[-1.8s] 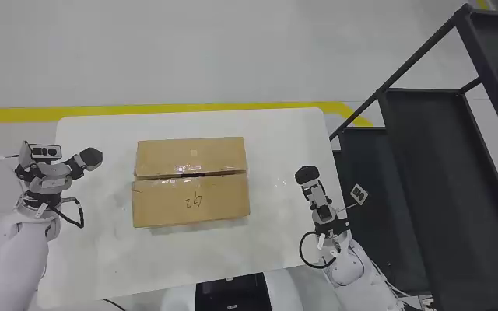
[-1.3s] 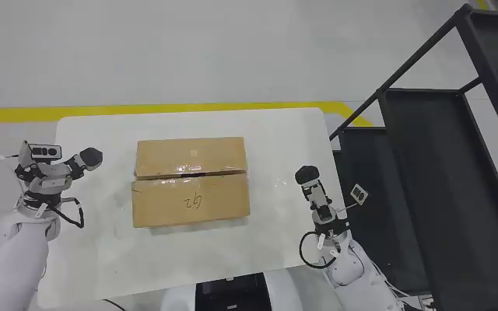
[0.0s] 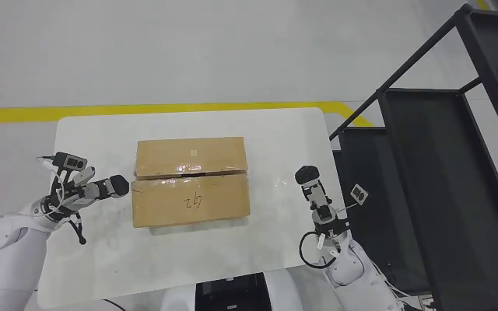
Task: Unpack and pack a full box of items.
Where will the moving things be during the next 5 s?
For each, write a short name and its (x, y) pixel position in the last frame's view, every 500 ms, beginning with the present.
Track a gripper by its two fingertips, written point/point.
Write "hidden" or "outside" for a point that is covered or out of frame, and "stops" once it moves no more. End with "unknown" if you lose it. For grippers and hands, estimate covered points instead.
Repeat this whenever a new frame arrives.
brown cardboard box: (191, 183) (191, 183) (191, 183) (191, 183) (191, 183) (191, 183) (190, 183) (189, 183) (188, 191) (188, 200) (188, 204)
robot's left gripper: (130, 181)/(89, 169) (130, 180)/(92, 168) (120, 187)/(91, 178) (120, 189)/(87, 180) stops
robot's right gripper: (317, 190)/(303, 167) (311, 177)/(296, 161) (273, 180)/(280, 173) (261, 209)/(264, 192) (259, 210)/(263, 192) (256, 191)/(260, 182) (243, 187)/(251, 181) (245, 202)/(243, 193) (257, 231)/(242, 218) (241, 259)/(238, 241) (227, 253)/(234, 235)

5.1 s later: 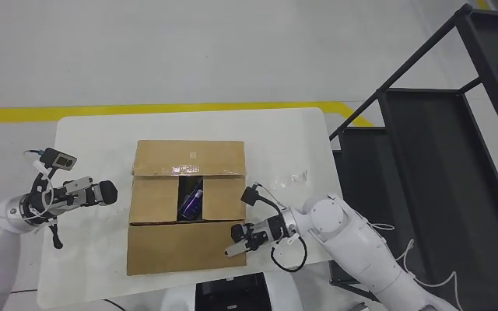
robot's left gripper: (120, 189)/(87, 180) (127, 183)/(97, 176) (134, 175)/(109, 162) (139, 178)/(112, 164) (136, 157)/(99, 147) (137, 131)/(92, 113) (133, 134)/(85, 116) (137, 155)/(98, 136) (138, 177)/(107, 160) (134, 175)/(101, 159) (134, 164)/(96, 148)
robot's right gripper: (227, 254)/(234, 236) (230, 263)/(233, 241) (237, 257)/(238, 239) (241, 258)/(241, 240) (242, 261)/(243, 243) (246, 264)/(246, 246) (254, 281)/(246, 257) (253, 240)/(241, 232) (248, 186)/(241, 199) (245, 160)/(238, 181) (250, 138)/(232, 157)

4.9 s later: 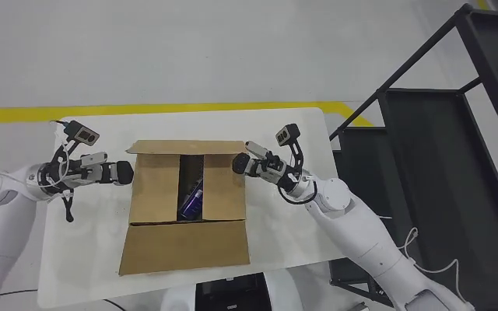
brown cardboard box: (188, 204) (188, 201) (188, 197) (188, 190) (188, 188) (188, 192) (188, 198) (189, 192) stops
robot's left gripper: (136, 171)/(102, 155) (145, 147)/(110, 130) (152, 125)/(116, 104) (151, 113)/(122, 88) (149, 117)/(131, 92) (152, 117)/(144, 95) (156, 126)/(164, 110) (150, 106)/(143, 84) (133, 121)/(100, 98) (122, 160)/(91, 144) (120, 161)/(79, 148)
robot's right gripper: (250, 143)/(234, 162) (247, 127)/(229, 147) (246, 130)/(229, 147) (241, 170)/(229, 179) (242, 202)/(235, 202) (244, 223)/(239, 217) (247, 228)/(241, 220) (244, 230)/(239, 221) (230, 245)/(237, 228) (192, 219)/(214, 214) (183, 206)/(206, 207)

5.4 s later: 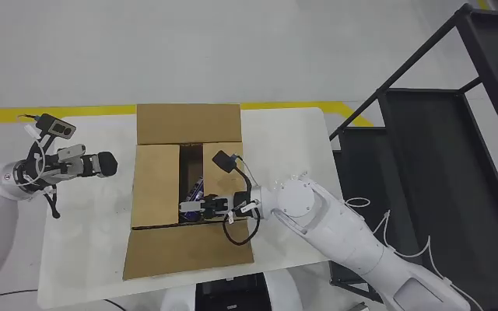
brown cardboard box: (189, 190) (189, 190) (187, 190) (185, 190) (182, 190) (179, 190) (177, 190) (180, 190) (184, 190) (182, 188) (178, 188)
robot's left gripper: (120, 161)/(79, 148) (120, 161)/(79, 148) (116, 157)/(72, 143) (90, 154)/(10, 150) (80, 156)/outside (90, 177)/(45, 148) (108, 177)/(82, 140) (119, 174)/(94, 137) (128, 174)/(105, 137) (125, 169)/(99, 133) (120, 171)/(96, 142)
robot's right gripper: (180, 207)/(204, 208) (158, 189)/(191, 193) (139, 193)/(173, 196) (101, 215)/(137, 202) (75, 238)/(116, 218) (75, 232)/(118, 214) (67, 238)/(111, 217) (105, 221)/(142, 206) (149, 210)/(174, 197) (173, 195)/(192, 189) (200, 185)/(214, 185)

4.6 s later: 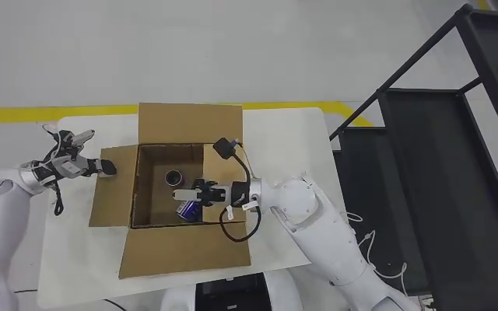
robot's left gripper: (119, 165)/(90, 129) (128, 176)/(110, 150) (175, 174)/(179, 158) (195, 164)/(206, 152) (208, 165)/(221, 157) (210, 165)/(222, 158) (214, 167)/(218, 166) (229, 171)/(231, 173) (248, 167)/(254, 166) (258, 170)/(267, 167) (234, 159)/(232, 158)
robot's right gripper: (175, 195)/(194, 190) (207, 183)/(219, 185) (227, 175)/(235, 182) (239, 176)/(244, 183) (242, 180)/(247, 186) (234, 179)/(241, 184) (230, 184)/(239, 187) (234, 218)/(238, 205) (248, 243)/(243, 218) (251, 214)/(256, 208) (253, 190)/(261, 196)

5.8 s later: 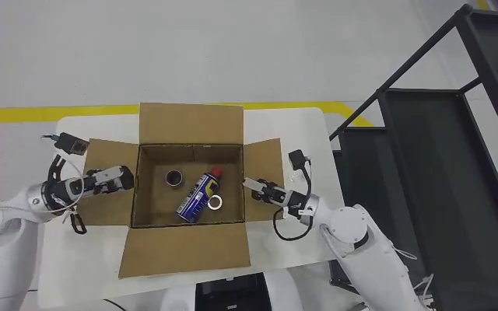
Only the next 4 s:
robot's left gripper: (137, 174)/(119, 171) (95, 166)/(82, 153) (108, 167)/(103, 150) (127, 170)/(121, 153) (127, 168)/(119, 152) (119, 159)/(101, 152) (121, 177)/(93, 180) (119, 178)/(87, 182) (119, 178)/(86, 182)
robot's right gripper: (245, 181)/(254, 188) (251, 170)/(259, 181) (255, 168)/(265, 182) (241, 168)/(256, 183) (238, 167)/(253, 182) (231, 171)/(250, 174) (180, 182)/(223, 178) (159, 186)/(209, 180) (158, 182)/(207, 177)

